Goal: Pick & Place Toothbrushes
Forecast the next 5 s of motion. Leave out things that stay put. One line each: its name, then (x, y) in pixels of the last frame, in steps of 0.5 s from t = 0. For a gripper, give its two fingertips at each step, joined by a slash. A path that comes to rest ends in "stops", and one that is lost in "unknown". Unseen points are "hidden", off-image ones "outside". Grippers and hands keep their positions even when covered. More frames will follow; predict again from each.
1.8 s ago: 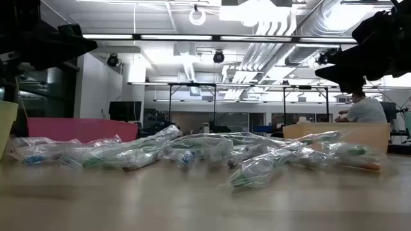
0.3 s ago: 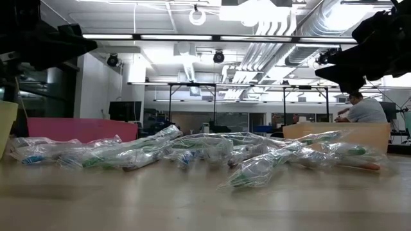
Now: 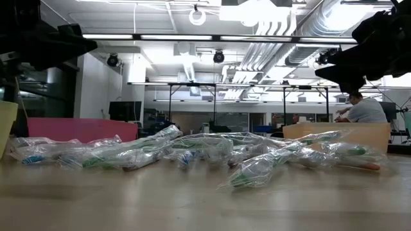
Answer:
wrapped green toothbrush: (304, 141) (304, 141) (304, 141) (304, 141) (304, 141) (304, 141) (306, 142) (306, 117) (311, 109) (317, 107) hidden
robot's right gripper: (327, 64)/(316, 75) (327, 63)/(316, 75) (328, 57)/(321, 78) (318, 58)/(324, 75) (304, 101)/(320, 111) (294, 132)/(312, 138) (295, 143)/(305, 146) (298, 128)/(298, 128) (317, 84)/(317, 84) (319, 99)/(319, 99) (317, 114)/(323, 113)

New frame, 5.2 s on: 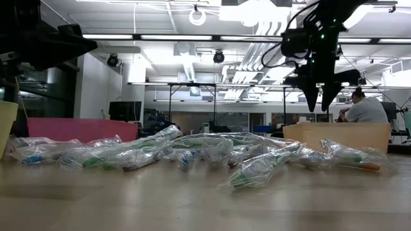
wrapped green toothbrush: (342, 152) (342, 152) (342, 152) (341, 153) (319, 126) (283, 81) (329, 87) (329, 110) hidden hidden hidden
robot's right gripper: (313, 111)/(324, 110) (326, 87)/(324, 92) (341, 114)/(317, 116) (350, 145)/(325, 146) (333, 147)/(329, 147) (325, 92)/(325, 93) (349, 89)/(349, 89) (345, 110)/(346, 110) (332, 109)/(346, 109) (311, 91)/(321, 98) (309, 121)/(321, 125)

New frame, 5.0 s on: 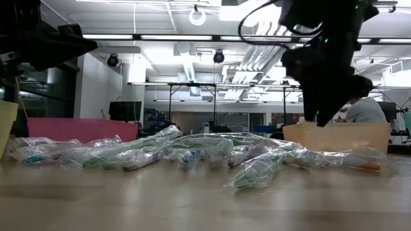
wrapped orange toothbrush: (339, 157) (339, 157) (340, 150) (340, 131) (398, 78) hidden hidden hidden hidden hidden hidden
wrapped orange toothbrush: (336, 160) (336, 160) (336, 160) (336, 160) (336, 160) (336, 160) (336, 160) (336, 160) (336, 160) (337, 160) (351, 159)
robot's right gripper: (309, 121)/(321, 125) (310, 148)/(323, 150) (315, 156)/(324, 156) (317, 130)/(318, 130) outside outside outside outside (331, 91)/(342, 99) (312, 142)/(321, 146) (330, 157)/(335, 158)

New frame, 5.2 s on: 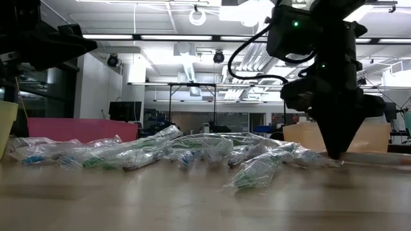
wrapped orange toothbrush: (360, 158) (355, 82) (405, 82) hidden hidden hidden hidden hidden hidden hidden hidden
wrapped orange toothbrush: (299, 155) (299, 155) (299, 155) (299, 155) (299, 155) (299, 155) (299, 155) (299, 155) (299, 155) (301, 156) (318, 133)
robot's right gripper: (337, 156)/(338, 156) (347, 85)/(347, 86) outside outside outside outside (312, 87)/(326, 97) (282, 122)/(296, 130) (281, 134)/(296, 139) (282, 146)/(294, 148) (294, 148)/(296, 149)

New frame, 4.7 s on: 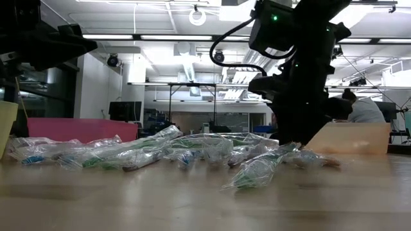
wrapped orange toothbrush: (302, 157) (329, 117) hidden hidden hidden hidden hidden hidden hidden hidden hidden
robot's right gripper: (286, 150)/(295, 152) (304, 127)/(306, 128) outside outside outside (356, 56)/(377, 68) (270, 77)/(285, 87) (235, 102)/(250, 109) (232, 128)/(247, 132) (234, 144)/(249, 146) (239, 144)/(239, 144)

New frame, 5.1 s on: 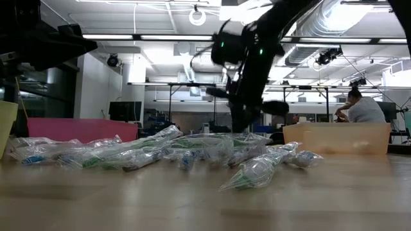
wrapped orange toothbrush: (257, 139) (331, 66) (403, 79) hidden hidden hidden hidden hidden hidden hidden hidden
wrapped blue toothbrush: (295, 157) (295, 157) (295, 157) (295, 157) (295, 157) (295, 157) (295, 157) (295, 157) (299, 156) (317, 154) (307, 107)
robot's right gripper: (236, 136)/(237, 136) (300, 75)/(300, 75) outside outside outside outside (326, 79)/(341, 88) (278, 122)/(294, 127) (279, 148)/(297, 152) (295, 156)/(302, 157) (291, 112)/(292, 112)

